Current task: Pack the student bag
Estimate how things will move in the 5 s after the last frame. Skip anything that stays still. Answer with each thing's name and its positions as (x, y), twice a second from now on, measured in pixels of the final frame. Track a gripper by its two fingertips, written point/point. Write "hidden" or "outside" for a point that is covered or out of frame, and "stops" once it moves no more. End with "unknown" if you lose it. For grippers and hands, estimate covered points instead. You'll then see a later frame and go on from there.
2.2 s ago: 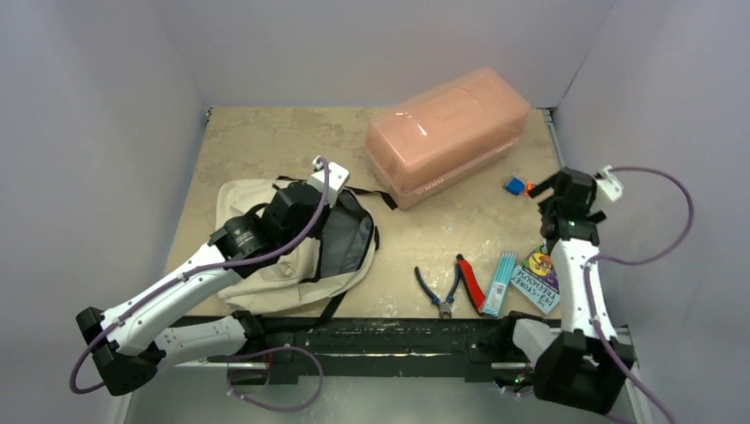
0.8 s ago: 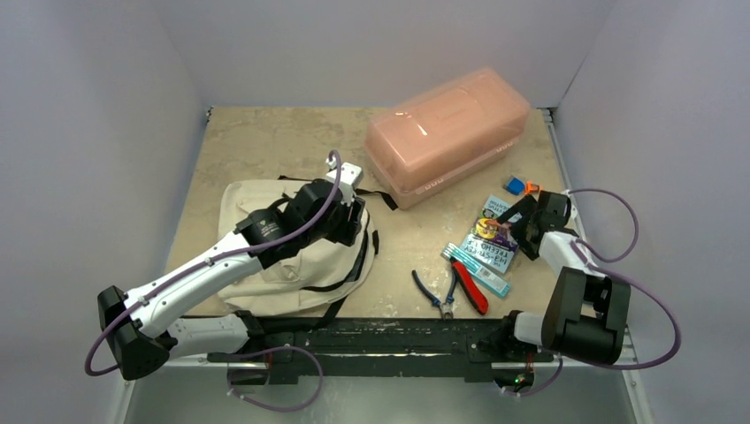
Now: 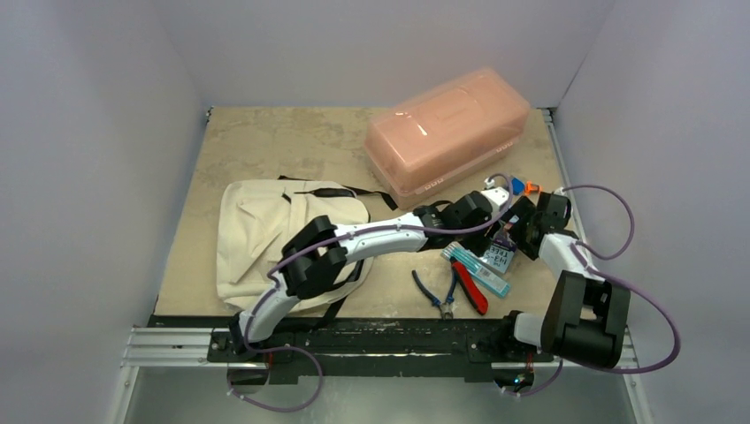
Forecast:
colorful paperback book: (499, 234) (499, 234) (498, 234) (500, 234) (501, 235) (499, 214) (490, 157) (457, 128) (426, 117) (407, 96) (359, 134)
robot's left gripper: (475, 232)/(490, 243) (470, 230)/(487, 239) (474, 238)/(487, 242) (486, 237)/(494, 238) (488, 235)/(490, 235) (502, 221)/(504, 222) (495, 150)/(496, 150) (428, 107)/(429, 106) (415, 108)/(417, 108) (326, 155)/(355, 146) (286, 167)/(314, 169)
robot's right gripper: (497, 224)/(518, 245) (497, 225)/(518, 246) (497, 225)/(517, 246) (501, 226)/(517, 243) (500, 225)/(518, 244) (524, 179)/(550, 203) (544, 120)/(572, 144) (489, 136)/(499, 158) (426, 135)/(424, 149) (408, 119)/(409, 121) (366, 158)/(366, 157)

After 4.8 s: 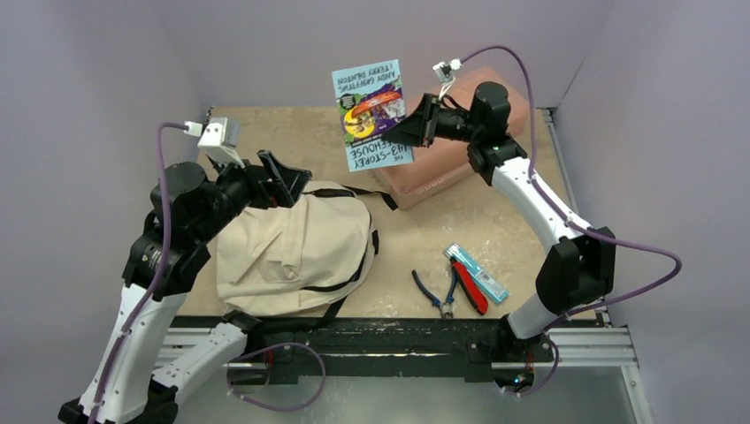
colorful paperback book: (373, 115) (332, 172) (330, 153) (320, 116) (339, 103) (380, 112) (421, 124) (410, 158) (348, 199) (311, 213) hidden
robot's left gripper: (276, 168)/(309, 170) (305, 170)/(323, 173) (308, 151)/(309, 152) (285, 105)/(286, 104) (293, 132)/(298, 122) (328, 230)/(354, 228) (353, 226)/(363, 230) (297, 191)/(297, 191) (290, 192)/(290, 192) (297, 196)/(297, 196) (298, 199)/(298, 199)
robot's right gripper: (382, 135)/(383, 134) (354, 189)/(351, 187) (351, 168)/(341, 167) (351, 144)/(332, 153) (343, 136)/(341, 137) (440, 99)/(440, 101) (466, 131)/(470, 132) (425, 168)/(428, 168) (364, 212)/(366, 213) (318, 215)/(321, 217) (277, 232)/(281, 234)

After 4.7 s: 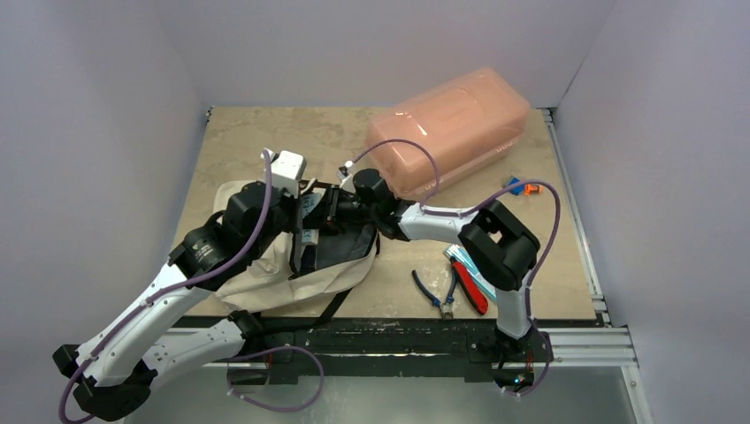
robot's left gripper: (299, 198)/(299, 198) (293, 202)/(293, 202) (306, 227)/(306, 227) (310, 267)/(310, 267) (300, 272)/(327, 273) (252, 222)/(285, 215) (258, 219)/(288, 212) (269, 215)/(296, 207) (271, 235)/(294, 225) (263, 244)/(285, 231) (261, 245)/(282, 232)
robot's right gripper: (298, 228)/(301, 230) (280, 237)/(297, 241) (333, 222)/(357, 211) (323, 180)/(345, 171) (309, 217)/(323, 209) (291, 194)/(306, 177) (296, 194)/(298, 193) (301, 189)/(301, 189) (299, 188)/(311, 180) (297, 183)/(310, 174) (299, 193)/(306, 187)

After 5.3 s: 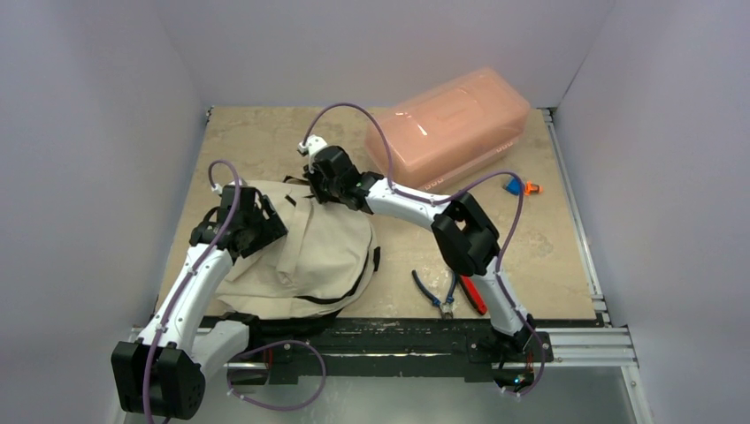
robot's left gripper: (261, 245)/(282, 232) (261, 245)/(282, 232) (261, 244)/(282, 231) (259, 242)/(280, 229) (260, 242)/(282, 229) (275, 204)/(295, 191) (276, 214)/(294, 201) (275, 212)/(292, 200) (272, 213)/(290, 200) (269, 214)/(286, 201) (276, 216)/(292, 203)
robot's right gripper: (312, 188)/(312, 188) (317, 190)/(329, 175) (307, 200)/(312, 184) (301, 185)/(302, 185) (308, 184)/(308, 184) (317, 189)/(317, 189) (309, 187)/(311, 185) (300, 183)/(307, 177) (291, 185)/(299, 172) (283, 179)/(283, 179) (312, 180)/(312, 180)

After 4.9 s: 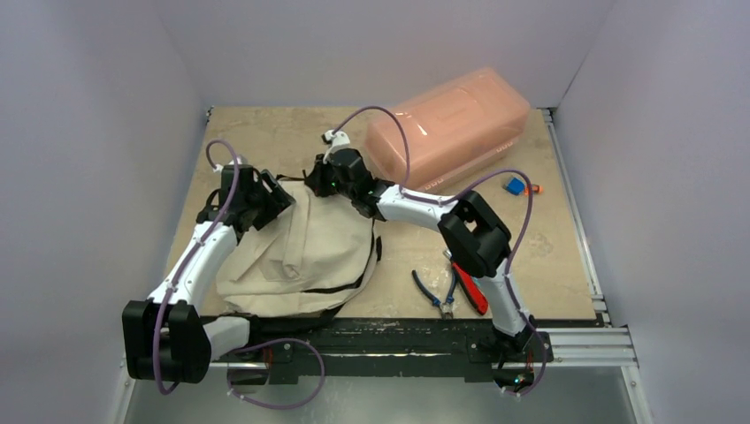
robot's left gripper: (274, 216)/(290, 203) (283, 217)/(299, 205) (288, 215)/(304, 205) (288, 216)/(303, 205) (287, 215)/(302, 204) (286, 215)/(300, 202) (294, 201)/(313, 198) (327, 195)/(339, 201) (336, 201)/(342, 206) (306, 180)/(306, 180) (286, 173)/(286, 173)
robot's right gripper: (307, 178)/(307, 178) (319, 192)/(319, 192) (312, 181)/(316, 180) (307, 189)/(317, 184) (312, 186)/(312, 186) (339, 191)/(339, 191) (339, 203)/(339, 203) (340, 202)/(340, 202) (340, 200)/(340, 200) (367, 210)/(367, 210) (365, 202)/(367, 200)

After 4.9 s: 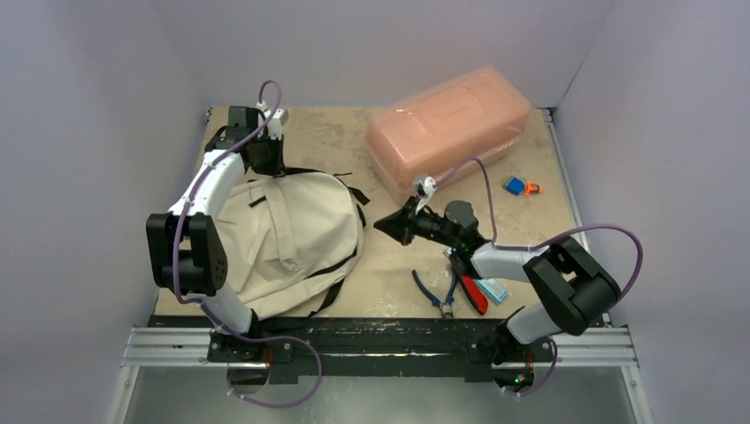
robot's left gripper: (285, 171)/(285, 171) (291, 175)/(291, 175) (294, 176)/(294, 176) (295, 176)/(295, 176) (299, 180)/(299, 180) (328, 172)/(341, 182) (346, 189)/(353, 200) (343, 190)/(343, 190) (315, 173)/(318, 174) (325, 218)/(347, 211) (351, 222)/(351, 222)
robot's right gripper: (374, 223)/(374, 223) (356, 196)/(374, 168) (357, 186)/(359, 161) (350, 180)/(350, 180) (370, 203)/(370, 203) (376, 204)/(376, 204) (371, 201)/(371, 201) (370, 235)/(370, 235) (360, 266)/(360, 266) stops

